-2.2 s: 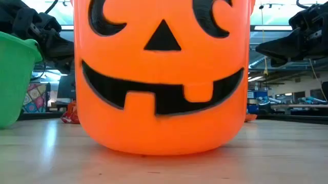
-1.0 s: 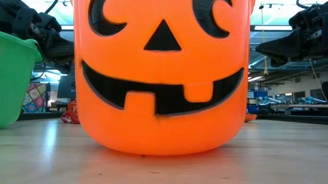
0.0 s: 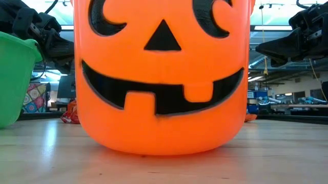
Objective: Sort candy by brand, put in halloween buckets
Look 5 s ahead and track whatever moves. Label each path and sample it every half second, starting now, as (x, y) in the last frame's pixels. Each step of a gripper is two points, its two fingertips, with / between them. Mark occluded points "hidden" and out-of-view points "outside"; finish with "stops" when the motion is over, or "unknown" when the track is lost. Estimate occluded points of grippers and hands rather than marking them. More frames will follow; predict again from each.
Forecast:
left gripper: (85, 49)/(84, 51) (85, 49)/(84, 51) (87, 46)/(85, 48) (92, 20)/(91, 22) outside outside outside outside outside outside outside
right gripper: (256, 48)/(256, 50) (256, 48)/(256, 50) (256, 48)/(256, 50) (256, 48)/(256, 50) (257, 41)/(256, 44) (259, 29)/(256, 35) (249, 38)/(248, 43) (235, 52)/(238, 56) (221, 66)/(228, 69) (216, 88)/(227, 89) (217, 106)/(230, 105)

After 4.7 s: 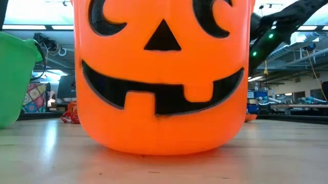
right gripper: (215, 97)/(228, 97) (218, 111)/(231, 110) (218, 116)/(231, 114) (217, 116)/(229, 114) (218, 116)/(228, 115) (222, 117)/(228, 116) (229, 118)/(233, 117) (226, 114)/(230, 113) (215, 84)/(219, 84) (205, 46)/(209, 46) outside

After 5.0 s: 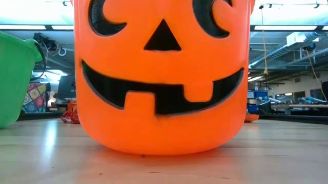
red candy packet: hidden hidden hidden (31, 11) (23, 4) (15, 7) hidden hidden hidden hidden hidden
right gripper: outside (67, 1)/(70, 3) (38, 3)/(41, 6) (11, 3)/(15, 5) (7, 0)/(11, 0) (2, 0)/(13, 0) (0, 0)/(8, 0) outside outside (220, 26)/(225, 28) (223, 19)/(229, 22)

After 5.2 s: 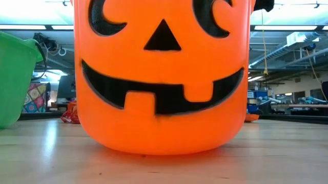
left gripper: outside (95, 79)/(113, 79) (92, 95)/(110, 95) (88, 109)/(106, 109) (83, 115)/(98, 115) (87, 115)/(92, 115) (87, 110)/(92, 110) (97, 89)/(102, 89) outside outside outside

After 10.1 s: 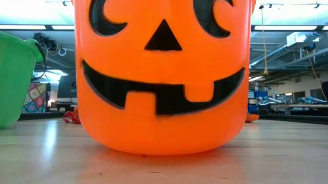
right gripper: outside outside outside (219, 92)/(236, 92) (230, 110)/(248, 109) (231, 114)/(247, 113) (230, 114)/(246, 113) (232, 115)/(248, 115) (236, 117)/(252, 118) (240, 119)/(255, 121) (245, 118)/(254, 118)

